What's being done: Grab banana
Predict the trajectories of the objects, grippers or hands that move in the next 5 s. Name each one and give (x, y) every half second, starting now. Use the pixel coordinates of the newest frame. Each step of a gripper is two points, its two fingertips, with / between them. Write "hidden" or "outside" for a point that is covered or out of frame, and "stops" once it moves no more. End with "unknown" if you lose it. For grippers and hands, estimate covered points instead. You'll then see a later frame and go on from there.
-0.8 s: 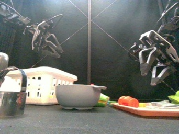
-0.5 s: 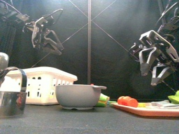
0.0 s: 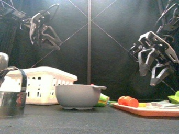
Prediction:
left gripper: (61, 44)/(59, 50) (60, 43)/(58, 48) (59, 42)/(58, 47) (58, 36)/(58, 42) (59, 35)/(59, 42) (62, 37)/(60, 43) (56, 53)/(53, 57) (51, 70)/(46, 70) (51, 80)/(45, 81) (56, 79)/(50, 81) (57, 84)/(51, 87)
right gripper: (143, 76)/(152, 85) (139, 74)/(148, 84) (136, 73)/(144, 82) (121, 65)/(125, 71) (118, 66)/(120, 71) (119, 70)/(120, 73) (119, 71)/(121, 74) (120, 72)/(121, 75) (121, 74)/(123, 77) (122, 75)/(124, 78) (122, 75)/(124, 78)

